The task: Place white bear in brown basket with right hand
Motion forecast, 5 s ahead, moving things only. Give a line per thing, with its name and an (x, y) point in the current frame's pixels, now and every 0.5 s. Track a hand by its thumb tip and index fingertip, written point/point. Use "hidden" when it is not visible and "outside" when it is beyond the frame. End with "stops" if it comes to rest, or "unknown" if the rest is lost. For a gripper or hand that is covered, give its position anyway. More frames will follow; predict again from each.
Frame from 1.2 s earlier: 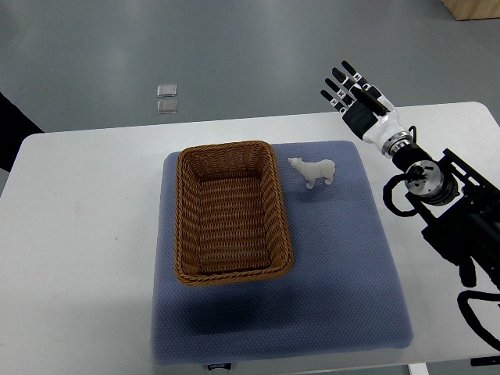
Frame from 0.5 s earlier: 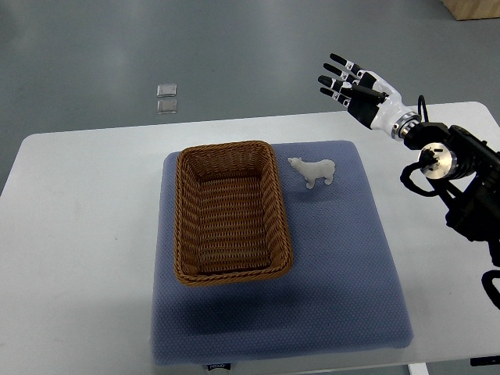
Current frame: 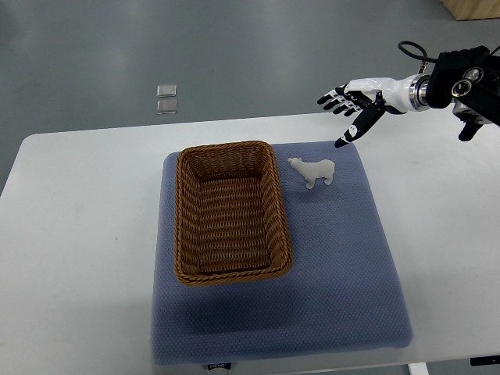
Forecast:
white toy bear: (313, 171) (313, 171) (313, 171) (313, 171) (313, 169) (310, 131) (289, 103) (218, 145) (209, 187) (212, 205) (209, 209)
black and white robot hand: (337, 145)/(318, 102) (326, 172)/(307, 130) (320, 182)/(303, 140) (316, 186)/(300, 151) (309, 181)/(303, 154) (306, 144)/(301, 115) (288, 117)/(280, 84) (219, 160)/(208, 126) (208, 201)/(199, 169) (215, 219)/(200, 187) (222, 202)/(193, 162)

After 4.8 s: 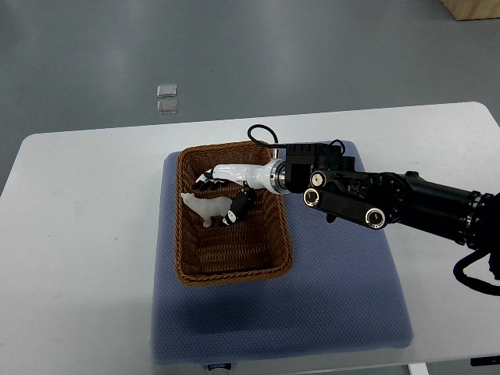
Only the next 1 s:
black and white robot hand: (223, 223)/(194, 187) (219, 171)/(192, 125) (273, 79)/(283, 43)

